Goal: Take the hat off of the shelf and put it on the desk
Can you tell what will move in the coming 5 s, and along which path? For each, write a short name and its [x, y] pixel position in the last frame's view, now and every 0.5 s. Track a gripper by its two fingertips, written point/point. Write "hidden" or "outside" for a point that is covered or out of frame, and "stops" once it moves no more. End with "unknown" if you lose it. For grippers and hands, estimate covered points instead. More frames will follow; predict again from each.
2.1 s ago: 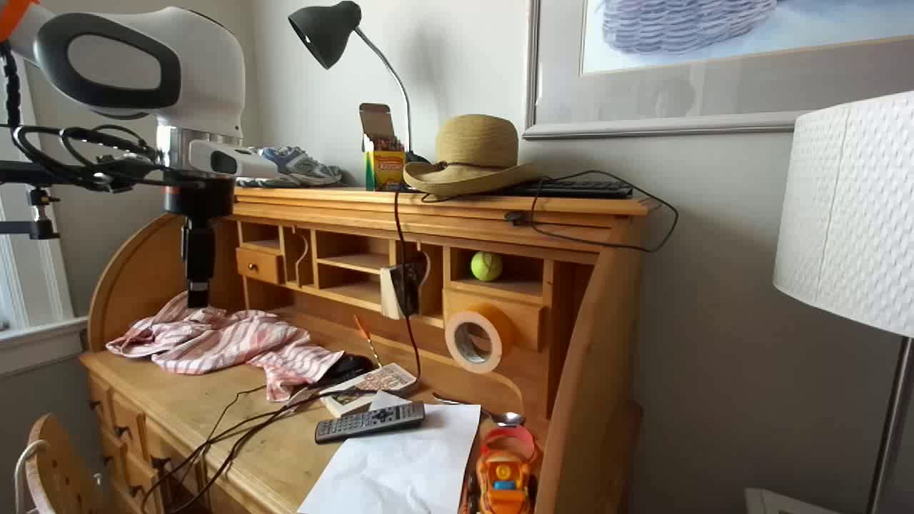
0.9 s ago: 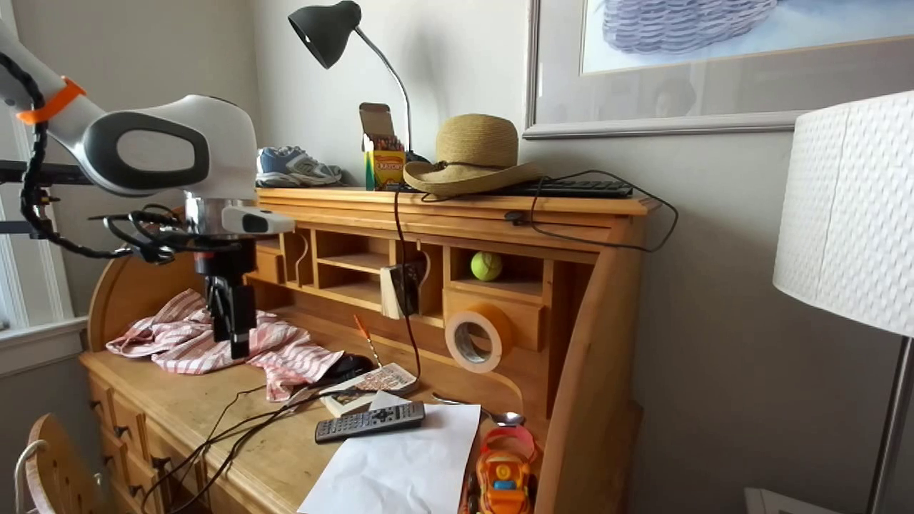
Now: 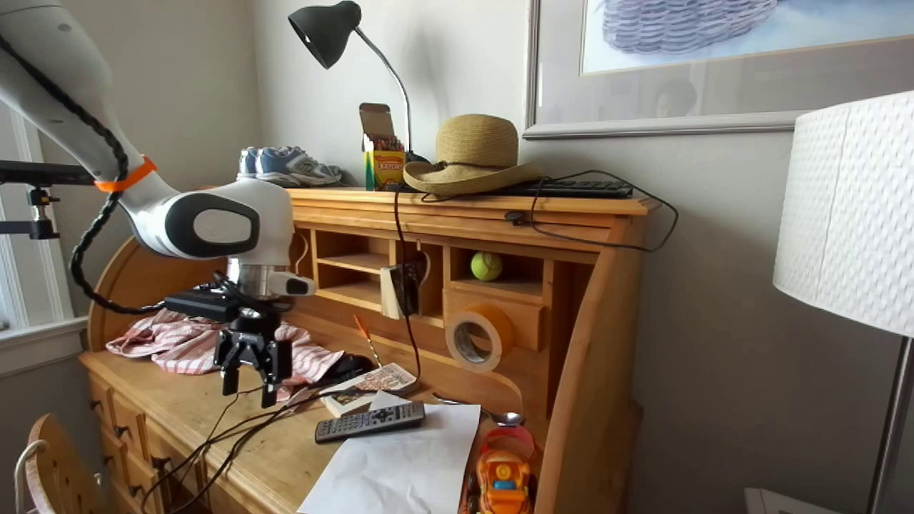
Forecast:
black power cord: [308, 397] [308, 397] [308, 397] [309, 397] [309, 398] [310, 398] [314, 387] [327, 350] [327, 313] [313, 271] [301, 232]
gripper: [269, 406]/[232, 395] [275, 406]/[238, 397] [293, 405]/[255, 399] [302, 414]/[264, 410] [296, 419]/[270, 417] [284, 418]/[280, 417] [286, 408]/[283, 407] [312, 344]/[309, 344] [293, 296]/[290, 297] [271, 239]/[268, 241] [265, 173]/[262, 175]

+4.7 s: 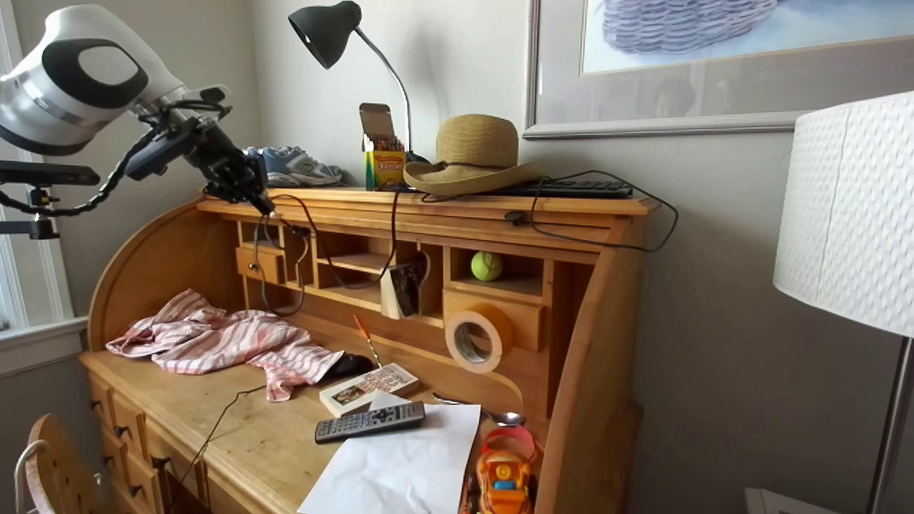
black power cord: [310, 248] [296, 224] [305, 181] [315, 137] [336, 97] [372, 81] [392, 77] [403, 79] [407, 84] [416, 87] [424, 100]
gripper: [273, 211]/[270, 213] [256, 165]/[253, 167] [256, 163]/[253, 166] [277, 72]/[275, 75] outside outside outside outside outside [428, 10]/[425, 13] [453, 36]/[450, 39]

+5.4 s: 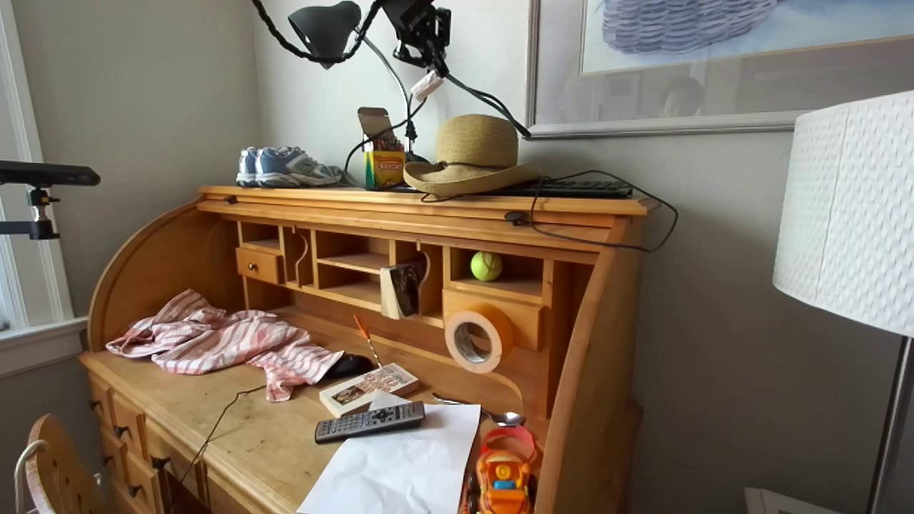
black power cord: [427, 117] [428, 122] [427, 128] [426, 135] [426, 140] [429, 142] [436, 143] [441, 145] stops
gripper: [446, 74]/[444, 77] [447, 90]/[444, 92] [417, 103]/[414, 105] [434, 118]/[432, 121] [432, 143]/[430, 145] [434, 156]/[430, 161] [439, 116]/[420, 135] [433, 59]/[409, 88] [449, 9]/[427, 45] outside/[454, 39] outside/[455, 35]

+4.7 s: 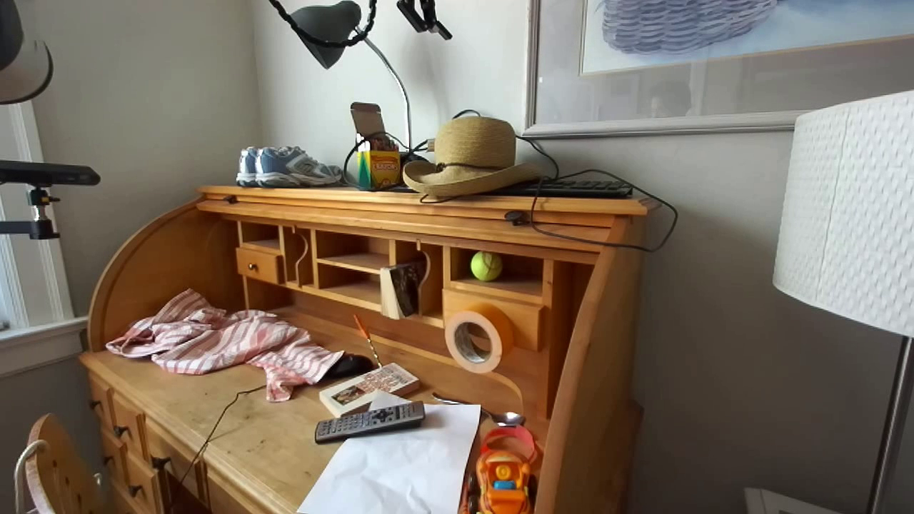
straw hat: [471, 160] [471, 160] [471, 160] [471, 160] [471, 160] [471, 163] [473, 163] [473, 150] [466, 106] [468, 57] [464, 29]
black power cord: [444, 147] [444, 147] [444, 147] [444, 147] [444, 147] [444, 148] [444, 148] [440, 152] [432, 159] [426, 162] [423, 164]
gripper: outside/[452, 38] outside/[468, 37] [503, 44]/[476, 82] [453, 69]/[420, 96] [467, 105]/[429, 130] [472, 139]/[434, 163] [472, 145]/[455, 157] [470, 138]/[468, 140] [463, 72]/[460, 75] [458, 19]/[456, 22] outside

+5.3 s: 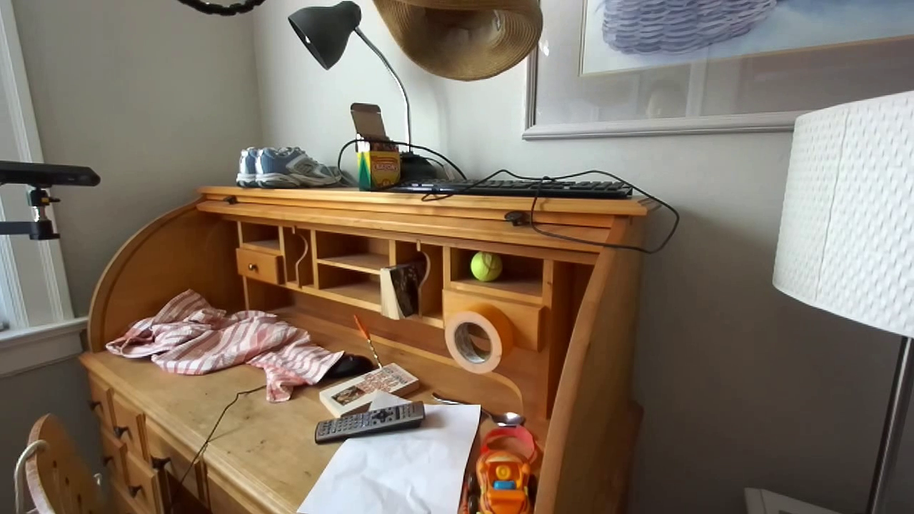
straw hat: [460, 19] [349, 87] [279, 218] [331, 300] [399, 309] [396, 287] [383, 295] [351, 348] [338, 376] [329, 386] [319, 399]
gripper: outside [341, 23]/[338, 28] [289, 167]/[284, 169] [352, 278]/[346, 280] [418, 264]/[414, 267] [402, 243]/[398, 245] [393, 262]/[389, 264] [361, 319]/[357, 321] [336, 355]/[333, 357] [332, 363]/[316, 374] [329, 333]/[293, 356]

